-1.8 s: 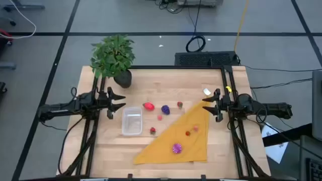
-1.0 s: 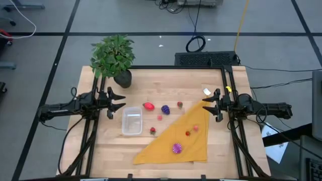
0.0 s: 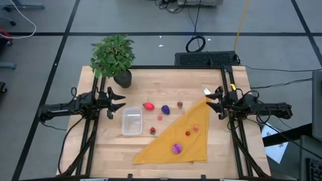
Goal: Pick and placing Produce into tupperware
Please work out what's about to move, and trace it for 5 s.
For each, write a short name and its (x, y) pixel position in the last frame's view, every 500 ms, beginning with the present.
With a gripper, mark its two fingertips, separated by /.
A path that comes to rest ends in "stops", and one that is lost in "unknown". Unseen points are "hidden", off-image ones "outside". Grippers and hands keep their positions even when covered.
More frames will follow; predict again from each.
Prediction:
robot's left gripper: (126, 98)/(127, 104) (126, 97)/(126, 103) (124, 97)/(123, 103) (116, 84)/(118, 89) (128, 98)/(129, 102) (126, 116)/(127, 120) (118, 121)/(118, 123) (105, 114)/(105, 115) (103, 112)/(103, 112) (111, 122)/(111, 123) (133, 119)/(134, 120)
robot's right gripper: (204, 104)/(204, 98) (209, 101)/(207, 95) (214, 103)/(211, 97) (197, 111)/(195, 103) (184, 115)/(183, 107) (180, 112)/(179, 104) (165, 115)/(164, 108) (158, 112)/(157, 104) (160, 111)/(160, 103) (162, 117)/(161, 109) (171, 116)/(170, 109)

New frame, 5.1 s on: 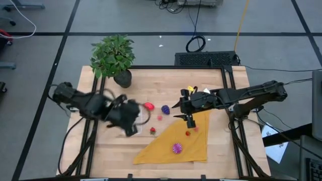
robot's left gripper: (138, 113)/(139, 115) (128, 98)/(128, 100) (121, 107)/(121, 108) (121, 107)/(121, 109) (121, 108)/(121, 109) (121, 108)/(121, 109) (122, 109)/(122, 111) stops
robot's right gripper: (174, 116)/(173, 108) (169, 121)/(167, 113) (157, 117)/(156, 110) (150, 113)/(149, 107) (148, 111)/(148, 105) (146, 113)/(145, 105) (145, 115)/(144, 106) (145, 113)/(146, 104) (146, 110)/(147, 102) (146, 111)/(148, 103) (149, 112)/(150, 103)

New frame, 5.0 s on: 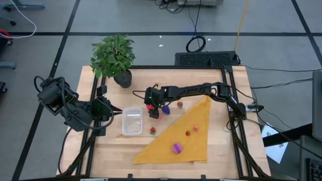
pink toy dragon fruit: (150, 106) (152, 107) (152, 106) (152, 106) (151, 107) (151, 106) (151, 104) (152, 105) (154, 107) (155, 108) (158, 107)
robot's left gripper: (122, 111)/(122, 113) (122, 111)/(122, 113) (122, 111)/(122, 113) (122, 111)/(122, 113) (122, 111)/(122, 113) (122, 111)/(122, 113) (122, 113)/(122, 114) (122, 114)/(121, 116) (130, 119)/(130, 121) (132, 116)/(133, 117) (134, 111)/(135, 112)
robot's right gripper: (149, 112)/(150, 103) (151, 111)/(153, 102) (151, 110)/(152, 103) (151, 109)/(153, 104) (151, 110)/(153, 104) (151, 109)/(152, 103) (149, 107)/(150, 101) (151, 108)/(151, 101) (155, 112)/(155, 104) (155, 111)/(154, 104) (159, 111)/(158, 103)

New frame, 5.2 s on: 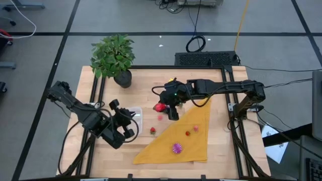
pink toy dragon fruit: (160, 107) (159, 107) (159, 107) (159, 107) (157, 107) (156, 109) (156, 110) (156, 110) (156, 111) (156, 114) (155, 116)
robot's left gripper: (135, 112)/(136, 113) (136, 111)/(136, 112) (135, 109)/(136, 110) (132, 116)/(132, 117) (131, 119)/(131, 120) (131, 117)/(131, 118) (134, 119)/(134, 120) (141, 120)/(141, 121) (142, 121)/(143, 122) (148, 124)/(148, 126) (148, 125)/(148, 127)
robot's right gripper: (160, 111)/(159, 103) (159, 111)/(159, 103) (159, 111)/(158, 103) (159, 111)/(158, 103) (157, 110)/(156, 102) (156, 114)/(155, 106) (156, 114)/(155, 106) (156, 114)/(155, 106) (155, 116)/(154, 107) (156, 119)/(154, 110) (155, 120)/(154, 112)

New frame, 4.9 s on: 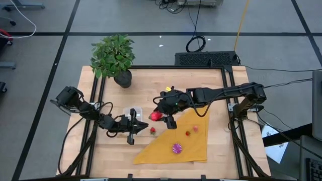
pink toy dragon fruit: (155, 116) (155, 118) (155, 119) (154, 121) (154, 121) (154, 122) (153, 122) (152, 123) stops
robot's left gripper: (148, 126)/(148, 127) (149, 121)/(149, 127) (152, 117)/(151, 127) (152, 118)/(151, 128) (155, 118)/(154, 128) (155, 118)/(154, 129) (155, 118)/(154, 129) (155, 118)/(154, 129) (156, 120)/(154, 131) stops
robot's right gripper: (156, 120)/(154, 112) (155, 121)/(153, 113) (155, 124)/(153, 116) (154, 125)/(152, 117) (154, 125)/(152, 117) (153, 125)/(151, 117) (152, 126)/(151, 117) (152, 127)/(150, 119) stops

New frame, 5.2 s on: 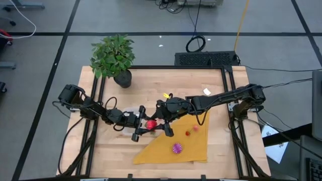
pink toy dragon fruit: (151, 125) (151, 125) (150, 125) (151, 125) (151, 124) (151, 124) (151, 123) (151, 123) (151, 123) (146, 123) (137, 123)
robot's left gripper: (156, 122)/(154, 130) (156, 122)/(154, 130) (156, 122)/(154, 130) (156, 122)/(154, 130) (156, 122)/(154, 130) (156, 122)/(154, 130) (156, 122)/(154, 130) (156, 122)/(154, 130) (156, 122)/(154, 130) (156, 121)/(155, 130) (145, 121)/(146, 129)
robot's right gripper: (151, 130)/(150, 122) (151, 131)/(149, 122) (151, 131)/(149, 122) (150, 131)/(148, 122) (151, 130)/(149, 121) (151, 130)/(149, 121) (152, 128)/(150, 119) (151, 127)/(149, 115) (153, 125)/(151, 112) (157, 125)/(155, 112) (160, 124)/(157, 111)

